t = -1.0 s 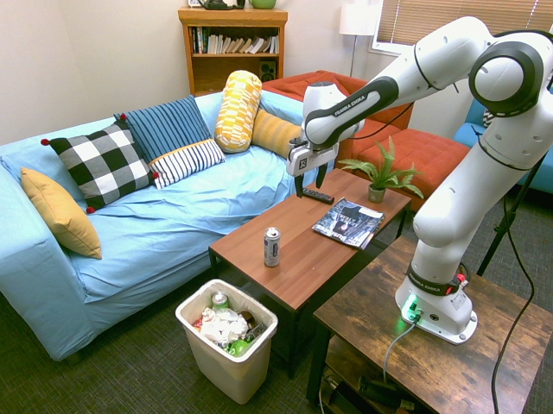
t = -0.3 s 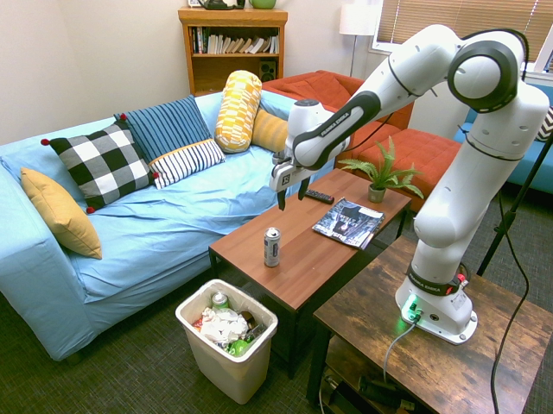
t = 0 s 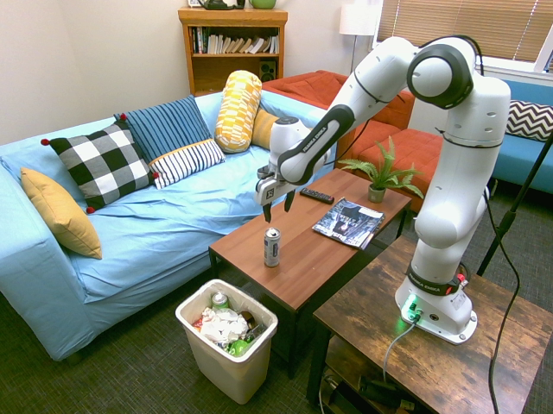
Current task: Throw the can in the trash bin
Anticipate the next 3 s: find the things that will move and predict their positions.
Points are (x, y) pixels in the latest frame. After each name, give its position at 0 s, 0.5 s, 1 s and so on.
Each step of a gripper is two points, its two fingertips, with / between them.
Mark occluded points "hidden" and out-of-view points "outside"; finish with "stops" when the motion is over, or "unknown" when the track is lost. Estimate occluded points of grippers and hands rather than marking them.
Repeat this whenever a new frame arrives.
silver drink can: (272, 248) (272, 248) (272, 248) (271, 248) (263, 247) (240, 256) (224, 276)
robot gripper: (269, 223)/(287, 211) (259, 238)/(277, 227) (260, 244)/(278, 233) (262, 245)/(277, 235) (255, 244)/(269, 235) (232, 256)/(246, 245) (216, 277)/(229, 264)

